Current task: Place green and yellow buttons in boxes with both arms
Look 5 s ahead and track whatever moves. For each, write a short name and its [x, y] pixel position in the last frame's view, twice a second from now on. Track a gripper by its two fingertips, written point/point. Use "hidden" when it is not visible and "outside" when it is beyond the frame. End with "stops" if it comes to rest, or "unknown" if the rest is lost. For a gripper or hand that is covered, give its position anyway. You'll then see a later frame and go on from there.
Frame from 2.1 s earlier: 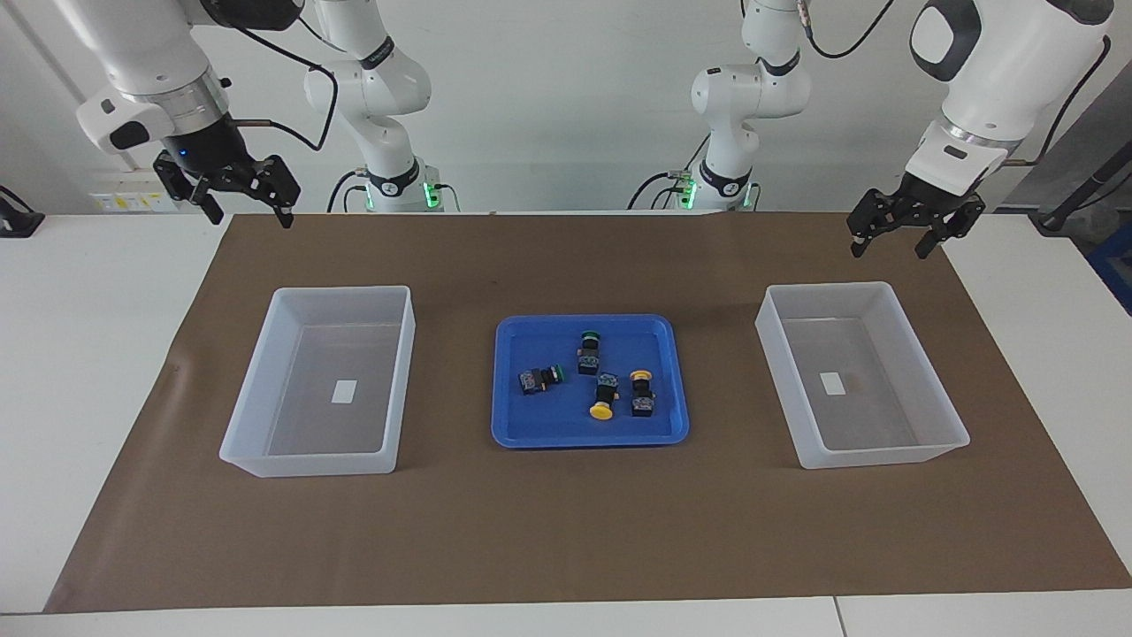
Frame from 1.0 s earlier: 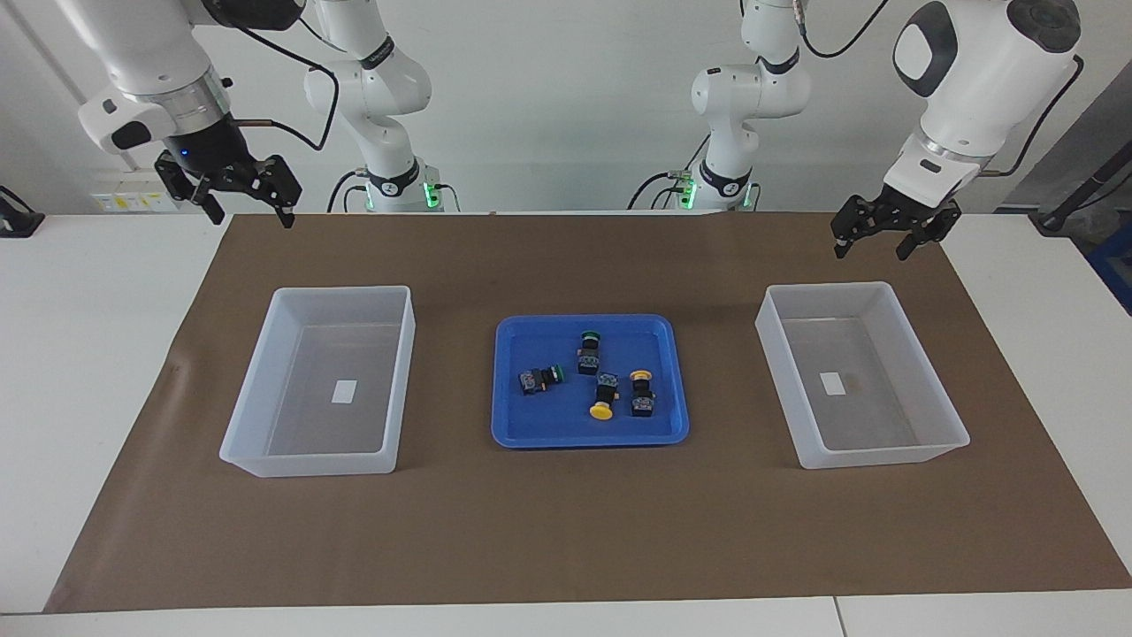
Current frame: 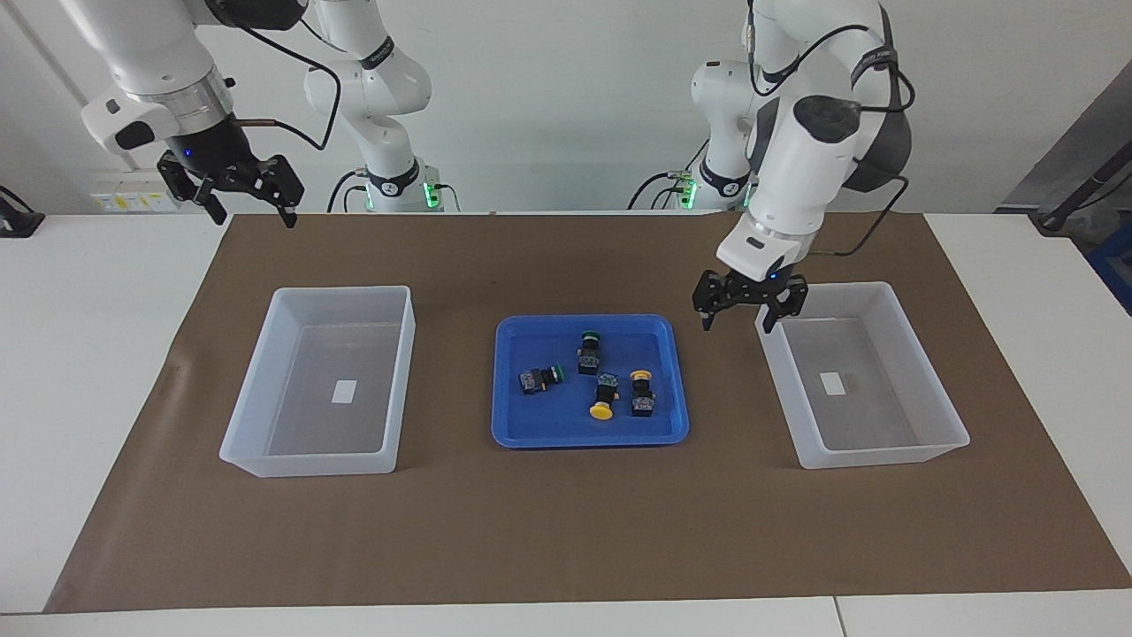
yellow button: [640, 393] [640, 393] [640, 393] [641, 393] [660, 390] [738, 383] [847, 389] [885, 406] [886, 420] stops
robot's left gripper: [714, 324]/[770, 327] [644, 369]/[696, 373] [632, 390]/[678, 393] [627, 401]/[663, 402] [632, 401]/[653, 401] [733, 384]/[755, 383] [852, 392]/[875, 390] [876, 418]/[897, 416] [881, 426]/[909, 424] [892, 400]/[947, 397] [819, 379]/[877, 381]
robot's right gripper: [223, 220]/[289, 223] [224, 220]/[289, 223] [224, 219]/[289, 222] [231, 221]/[296, 224] [280, 247]/[343, 245] [394, 288]/[452, 286] [489, 345]/[541, 336] [514, 378]/[542, 343] [526, 389]/[536, 350] [532, 399]/[540, 362] [531, 383]/[537, 365]

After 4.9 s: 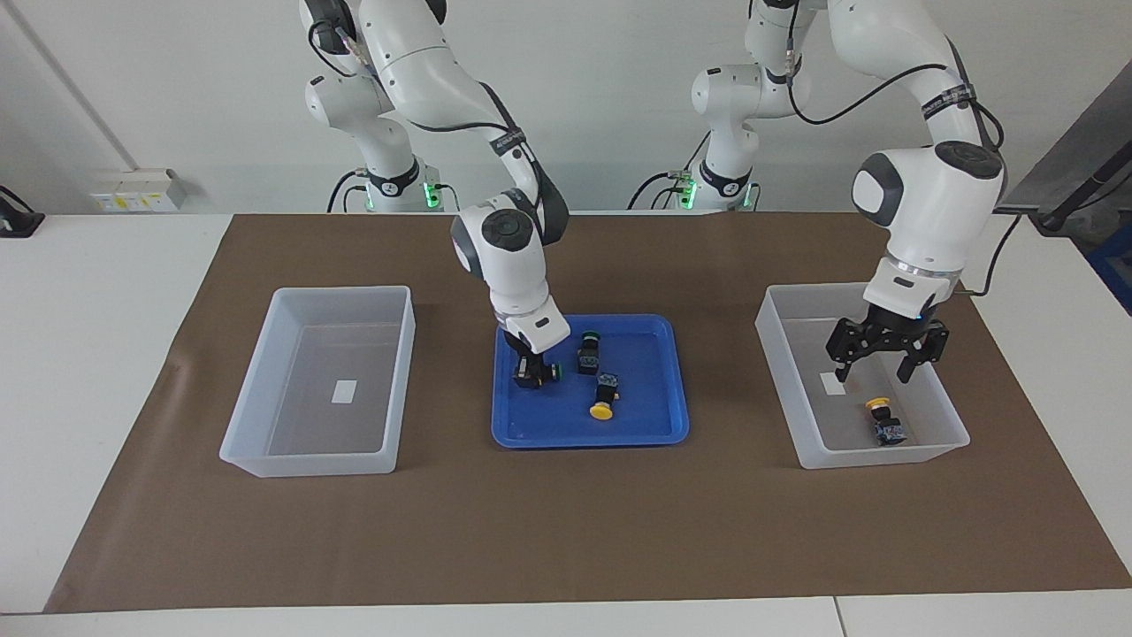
yellow button: [605, 396] [605, 396] [605, 396] [605, 396] [617, 398] [683, 391] [802, 393] [854, 396] [853, 415] [847, 425] [847, 425]
green button: [538, 373] [514, 346] [361, 363] [334, 393] [327, 406] stops
green button: [589, 354] [589, 354] [589, 354] [589, 354] [589, 354] [589, 354] [589, 354] [589, 354] [589, 354] [589, 354] [532, 356]
robot's left gripper: [843, 379]/[901, 379] [745, 373]/[802, 380] [635, 379]/[687, 387] [590, 388]/[638, 397] [599, 397]/[621, 401] [668, 392]/[691, 392] [792, 391]/[814, 388] [854, 392]/[876, 389] [841, 411]/[864, 409] [840, 404]/[891, 400] [828, 337]/[883, 337]
robot's right gripper: [533, 388]/[537, 370] [506, 358]/[518, 340] [340, 373]/[364, 358] [305, 393]/[330, 387] [311, 408]/[337, 404] [295, 384]/[352, 375] [386, 346]/[441, 345] [511, 344]/[561, 347] [566, 355]/[613, 358] [581, 363]/[601, 364] [531, 365]/[554, 366]

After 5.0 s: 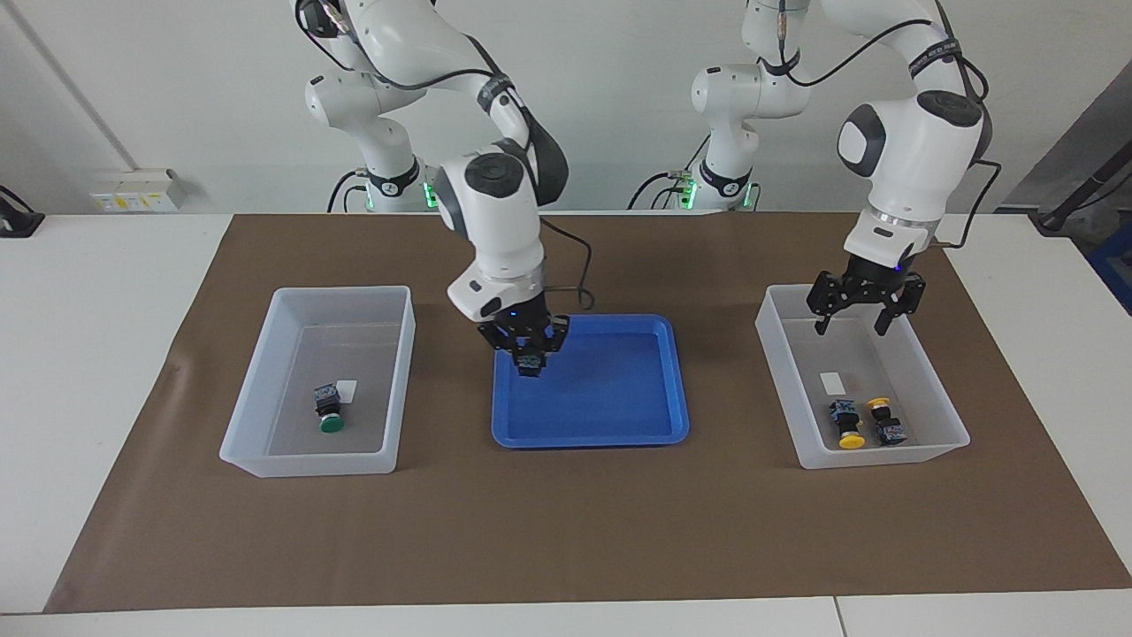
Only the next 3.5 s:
green button: [529, 356] [392, 357] [359, 364] [354, 370] stops
robot's left gripper: [825, 334]/[881, 333] [848, 284]/[910, 285] [847, 262]/[908, 262] stops
robot's right gripper: [523, 363]/[546, 364] [378, 366]/[403, 360] [345, 377]/[368, 370] [339, 380]/[368, 371] [317, 374]/[371, 364] [281, 321]/[341, 319] [212, 247]/[274, 250] [222, 241]/[285, 243]

